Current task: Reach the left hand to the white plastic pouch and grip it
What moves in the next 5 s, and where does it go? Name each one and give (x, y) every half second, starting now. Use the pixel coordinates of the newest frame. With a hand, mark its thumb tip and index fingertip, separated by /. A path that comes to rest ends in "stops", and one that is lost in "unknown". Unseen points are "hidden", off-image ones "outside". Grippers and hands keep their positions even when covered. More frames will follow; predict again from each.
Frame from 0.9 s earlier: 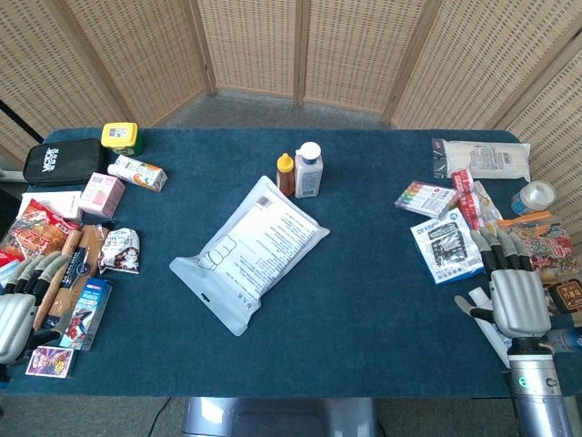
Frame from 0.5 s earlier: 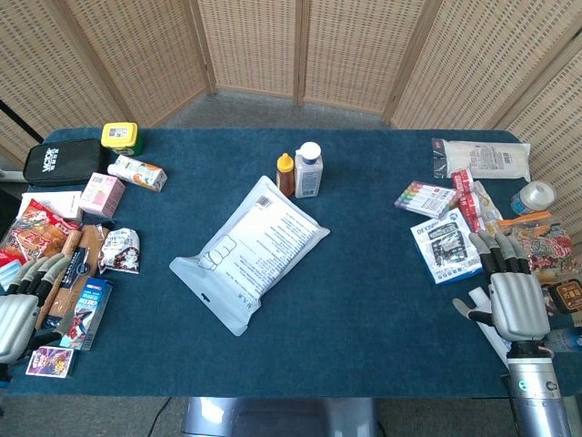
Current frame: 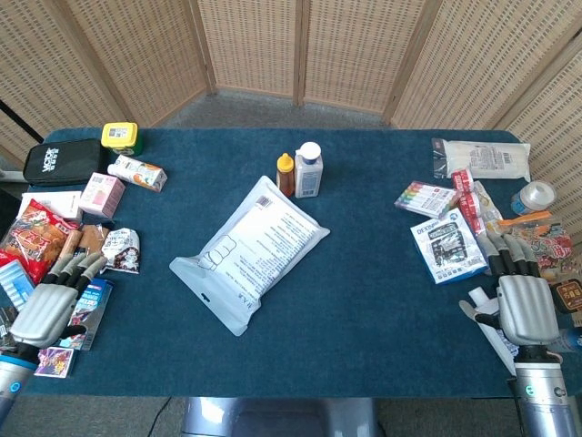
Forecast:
white plastic pouch: (249, 252) (249, 252) (249, 252) (249, 252) (249, 252) (249, 252) (251, 252) (252, 252) (248, 248) (218, 245) (183, 229)
left robot hand: (94, 323)/(105, 259) (148, 321)/(167, 269) (187, 318)/(212, 276) (195, 309)/(217, 268) (190, 293)/(204, 248) (202, 286)/(209, 241) (208, 279)/(216, 243) (210, 269)/(219, 245) (204, 252)/(214, 235) (180, 230)/(191, 219) (139, 209)/(153, 196)
right robot hand: (460, 302)/(478, 235) (467, 301)/(487, 233) (472, 300)/(494, 232) (474, 302)/(498, 233) (473, 303)/(498, 235) (473, 305)/(498, 237) (472, 308)/(498, 240) (473, 310)/(501, 242) (473, 310)/(503, 242) (469, 310)/(499, 242) (465, 311)/(493, 243)

